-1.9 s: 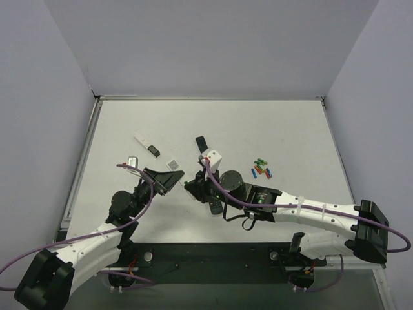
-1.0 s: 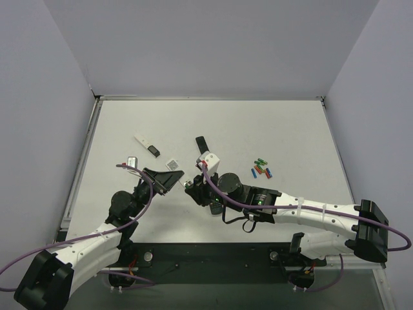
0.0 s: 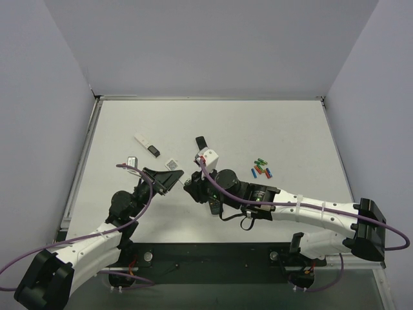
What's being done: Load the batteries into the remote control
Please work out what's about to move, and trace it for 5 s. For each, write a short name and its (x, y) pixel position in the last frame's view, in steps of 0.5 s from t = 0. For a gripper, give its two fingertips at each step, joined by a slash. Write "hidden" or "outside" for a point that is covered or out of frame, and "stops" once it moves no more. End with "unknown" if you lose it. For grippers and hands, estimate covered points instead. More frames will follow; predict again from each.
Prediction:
white remote control: (183, 179) (185, 178) (188, 178) (190, 179) (192, 180) stops
green battery: (188, 184) (191, 181) (195, 178) (197, 176) (198, 174) (195, 179) (195, 181) stops
robot's left gripper: (182, 171)/(182, 170) (185, 172)/(185, 171) (186, 170)/(186, 169) (186, 170)/(186, 169) (190, 175)/(190, 174) (191, 174)/(191, 173) (190, 172)/(190, 170) stops
robot's right gripper: (185, 186)/(189, 183) (189, 184)/(193, 181) (192, 180)/(196, 178) (194, 180)/(196, 178) (197, 174)/(199, 172) (192, 177)/(194, 175) (192, 182)/(194, 179) (193, 180)/(195, 178) (191, 181)/(194, 178) (190, 181)/(194, 177) (193, 182)/(197, 177)

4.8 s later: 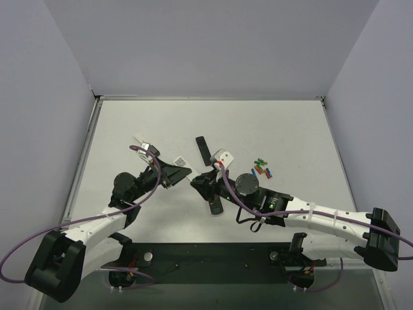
green battery: (196, 182) (198, 184) (201, 189) (202, 191) (202, 193) (202, 193) (201, 194) (201, 193) (203, 190) (199, 190) (197, 192)
robot's left gripper: (191, 170)/(191, 169) (190, 171)/(191, 169) (192, 173)/(193, 173) (195, 174)/(196, 174) (196, 176)/(197, 176) (196, 176)/(197, 176) (196, 176)/(197, 176) (196, 174)/(197, 174) (196, 171)/(196, 171) (194, 171)/(194, 171) (190, 174)/(192, 175)
robot's right gripper: (191, 181)/(196, 177) (194, 183)/(198, 178) (194, 178)/(202, 168) (207, 192)/(211, 172) (202, 190)/(201, 177) (200, 192)/(198, 182) (199, 193)/(197, 185) (198, 191)/(196, 186) (197, 189)/(196, 184) (198, 196)/(195, 184) (201, 193)/(202, 171)

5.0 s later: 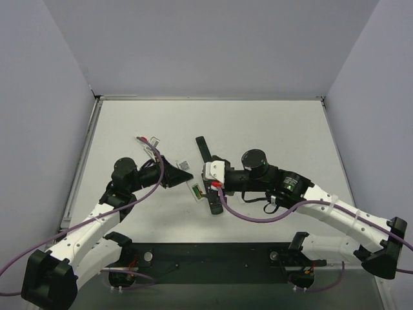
white remote control: (191, 180) (190, 180) (190, 178) (187, 175) (187, 175) (186, 176) (184, 178) (180, 182) (174, 184) (168, 186) (167, 187)
green battery: (197, 192) (196, 192) (197, 189) (196, 186) (196, 186) (194, 187) (192, 189) (185, 192) (177, 195) (169, 198) (169, 198)
robot's left gripper: (191, 174)/(192, 175) (189, 173)/(191, 174) (188, 169)/(189, 171) (186, 167)/(187, 168) (186, 167)/(187, 168) (186, 167)/(186, 168) (183, 170)/(185, 171) (173, 174)/(176, 174) (172, 175)/(175, 177) (166, 180)/(170, 182) (165, 181)/(170, 183)
robot's right gripper: (201, 194)/(202, 172) (194, 184)/(204, 170) (191, 178)/(199, 172) (193, 178)/(198, 174) (193, 178)/(196, 175) (192, 180)/(195, 177) (192, 186)/(201, 177) (229, 156)/(251, 153) (265, 151)/(278, 154) (262, 157)/(271, 157) (259, 158)/(265, 157)

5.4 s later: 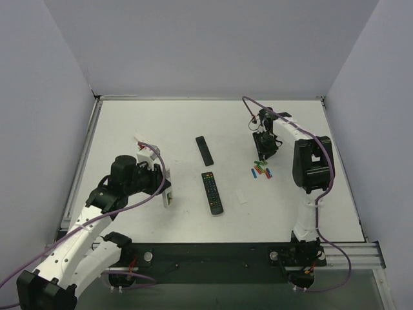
white remote control: (166, 187) (166, 187) (166, 187) (173, 186) (180, 185) (178, 184) (173, 183) (172, 183) stops
green battery: (168, 199) (168, 199) (168, 199) (176, 197) (186, 196) (186, 193) (181, 192) (180, 193) (179, 195) stops
green battery: (265, 161) (269, 162) (270, 163) (258, 150) (230, 160) (212, 168) hidden hidden hidden hidden hidden
robot's left gripper: (166, 182)/(170, 183) (165, 181)/(169, 183) (165, 181)/(169, 183) (171, 179)/(175, 180) (181, 180)/(183, 180) (176, 178)/(178, 177) (171, 177)/(173, 177) (170, 177)/(173, 177) stops
robot's right gripper: (261, 160)/(265, 159) (268, 160)/(272, 160) (269, 161)/(272, 161) (260, 147)/(262, 147) (229, 162)/(231, 161) (211, 170)/(213, 169) (255, 183)/(258, 184) (257, 192)/(259, 193) (254, 191)/(261, 195) (248, 192)/(255, 195) (242, 186)/(248, 190)

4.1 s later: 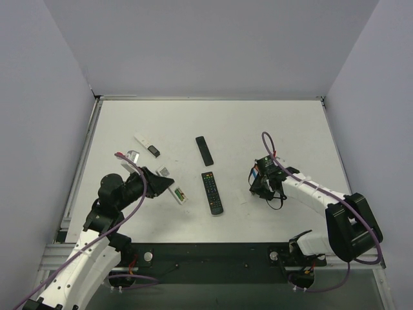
green battery: hidden hidden hidden hidden (249, 175) hidden hidden hidden hidden hidden (206, 117)
robot's right gripper: (253, 192)/(260, 196) (247, 190)/(253, 194) (240, 185)/(247, 189) (235, 175)/(250, 175) (239, 179)/(251, 172) (238, 179)/(248, 172) (239, 180)/(248, 172) (229, 159)/(237, 149) (225, 158)/(232, 148) (222, 166)/(228, 157) (245, 142)/(258, 135)

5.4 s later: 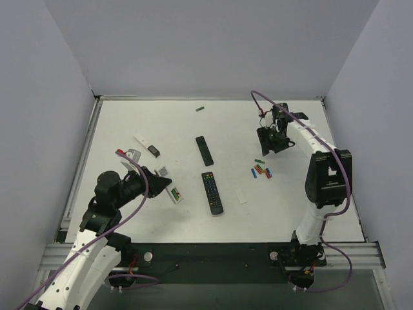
green battery: (199, 108) (196, 103) stops
green battery: (259, 161) (259, 161) (260, 161) (262, 161) (263, 154) hidden hidden hidden (261, 193) stops
robot's right gripper: (264, 155)/(274, 152) (257, 160)/(264, 156) (255, 160)/(262, 156) (258, 160)/(260, 158) (259, 152)/(261, 151) (253, 168)/(256, 169) (265, 189)/(267, 190) (260, 188)/(266, 194) (253, 173)/(274, 179) (261, 184)/(275, 168) (263, 195)/(266, 179)

